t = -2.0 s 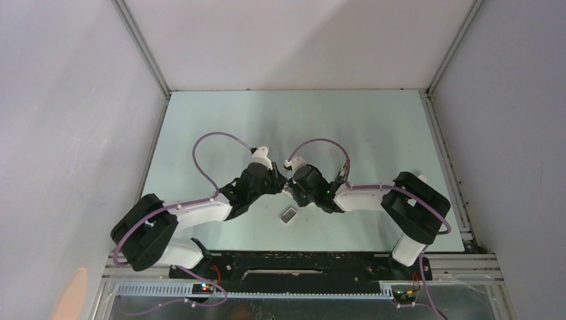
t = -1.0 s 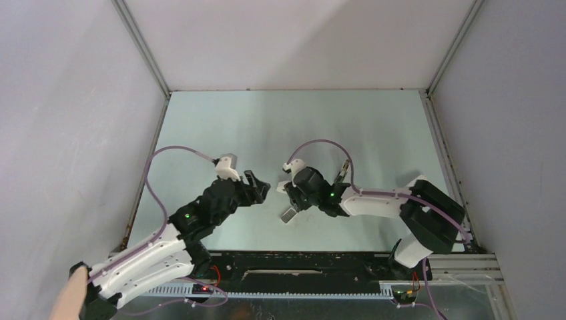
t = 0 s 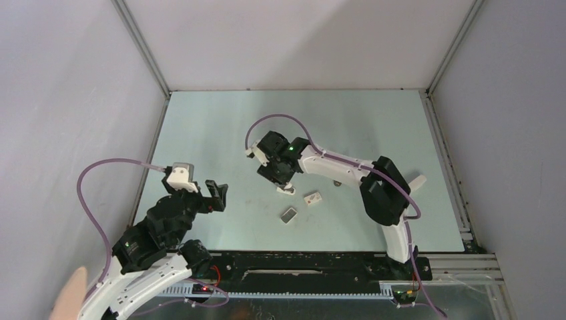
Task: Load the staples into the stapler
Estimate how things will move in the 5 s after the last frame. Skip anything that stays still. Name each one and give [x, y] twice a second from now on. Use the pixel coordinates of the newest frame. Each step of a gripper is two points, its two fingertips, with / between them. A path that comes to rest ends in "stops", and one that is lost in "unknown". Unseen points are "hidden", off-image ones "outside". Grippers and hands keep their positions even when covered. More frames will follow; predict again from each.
small white stapler: [286, 189] [286, 189] [286, 189] [298, 175] [336, 171] [377, 179] [396, 183] [396, 183] [396, 183] [396, 183] hidden
beige and dark stapler: [342, 172] [342, 172] [342, 172] [342, 172] [342, 172] [342, 172] [342, 172] [342, 172] [342, 172] [340, 173] [320, 179]
robot's left gripper: [198, 182]/[226, 184] [196, 182]/[223, 183] [196, 181]/[224, 181] [196, 181]/[224, 181] [196, 181]/[223, 182] [192, 183]/[219, 183] [193, 182]/[220, 182] [200, 169]/[228, 170] [209, 146]/[238, 147] [212, 140]/[241, 141] [202, 147]/[231, 148]
robot's right gripper: [280, 185]/[286, 175] [286, 187]/[288, 183] [289, 191]/[291, 187] [296, 180]/[299, 177] [366, 175]/[371, 175] [395, 180]/[399, 183] [394, 180]/[400, 185] [383, 164]/[399, 174] [342, 166]/[361, 173] [337, 171]/[346, 173] [311, 165]/[317, 165]

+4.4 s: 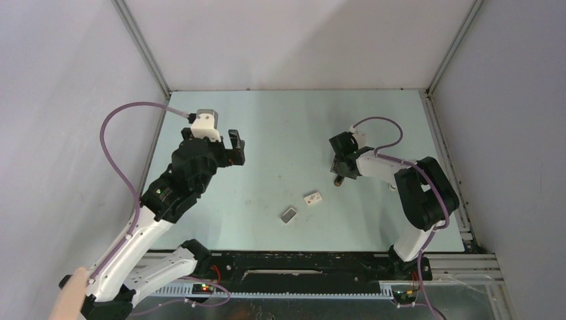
beige and dark stapler: [342, 172] [323, 178] [303, 184] [287, 189] hidden hidden hidden hidden [286, 187] stops
robot's left gripper: [212, 140]/[242, 141] [202, 146]/[232, 147] [203, 150]/[233, 152] [202, 151]/[231, 151] [201, 151]/[231, 152] stops
robot's right gripper: [337, 170]/[348, 173] [317, 167]/[323, 167] [280, 178]/[285, 175] [282, 189]/[287, 186] [280, 190]/[290, 183] [277, 192]/[287, 185] [280, 214]/[286, 208] [281, 219]/[286, 214] [283, 220]/[285, 218] [287, 222]/[289, 219] [288, 221]/[293, 216]

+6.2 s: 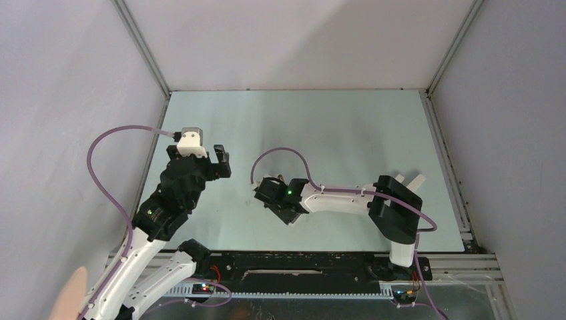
robot's right gripper: [288, 217]/[291, 213] [289, 219]/[291, 216] [289, 219]/[291, 217] [288, 210]/[289, 209] [290, 194]/[291, 192] [286, 187]/[288, 186] [283, 186]/[285, 184] [285, 187]/[286, 185] stops

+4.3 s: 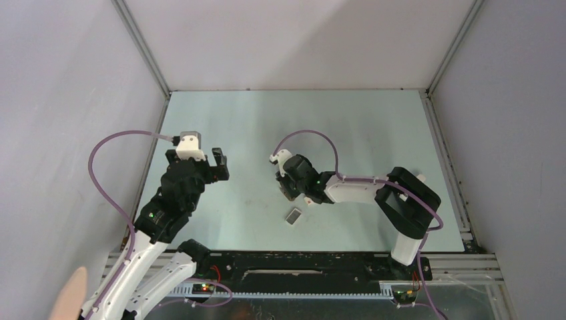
robot's left gripper: [196, 158]/[225, 156] [196, 158]/[225, 157] [196, 158]/[225, 157] [199, 158]/[227, 157] [227, 160]/[252, 156] [254, 163]/[271, 159] [272, 170]/[279, 168] [281, 173]/[283, 172] [286, 178]/[288, 177] [286, 184]/[287, 183] [279, 189]/[285, 187]
robot's right gripper: [285, 187]/[287, 186] [286, 189]/[288, 187] [290, 194]/[296, 189] [288, 191]/[296, 185] [291, 194]/[296, 190] [291, 194]/[294, 192] [291, 194]/[293, 193] [291, 194]/[293, 193] [291, 194]/[293, 192] [291, 196]/[296, 192] [294, 196]/[303, 189]

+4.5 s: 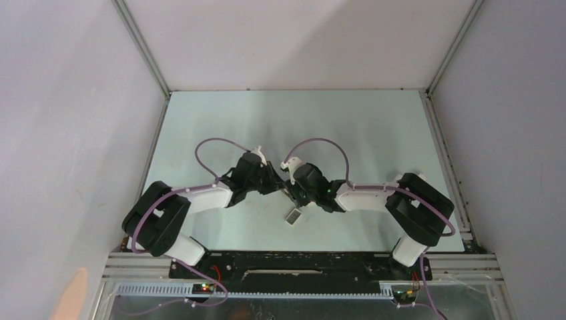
beige and dark stapler: [288, 192] [288, 192] [288, 192] [288, 192] [288, 192] [288, 192] [289, 190] [292, 185] [313, 169] [361, 172] [383, 173]
robot's left gripper: [285, 186]/[287, 185] [275, 187]/[282, 185] [232, 164]/[255, 161] [188, 158]/[218, 157] [190, 163]/[220, 164] stops
robot's right gripper: [292, 197]/[297, 193] [295, 197]/[305, 189] [289, 190]/[300, 181] [286, 191]/[294, 184] [290, 192]/[295, 188] [292, 195]/[296, 192] [293, 195]/[296, 192] [293, 194]/[297, 191] [314, 171]/[319, 169] [363, 173]/[367, 174] [382, 174]/[386, 177]

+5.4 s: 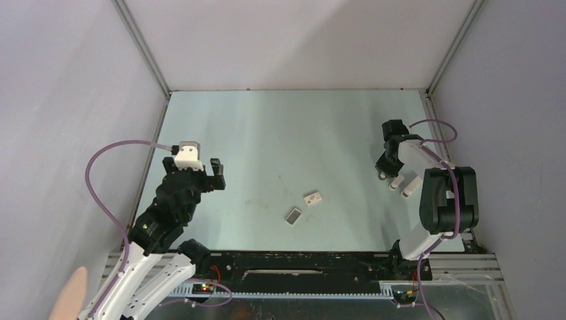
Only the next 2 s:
robot's left gripper: [192, 164]/[221, 165] [189, 164]/[219, 165] [169, 171]/[199, 167] [144, 182]/[172, 175] [172, 183]/[199, 176]
robot's right gripper: [383, 173]/[387, 176] [382, 165]/[392, 172] [406, 147]/[432, 162] [418, 176]/[449, 186] [413, 184]/[443, 191]

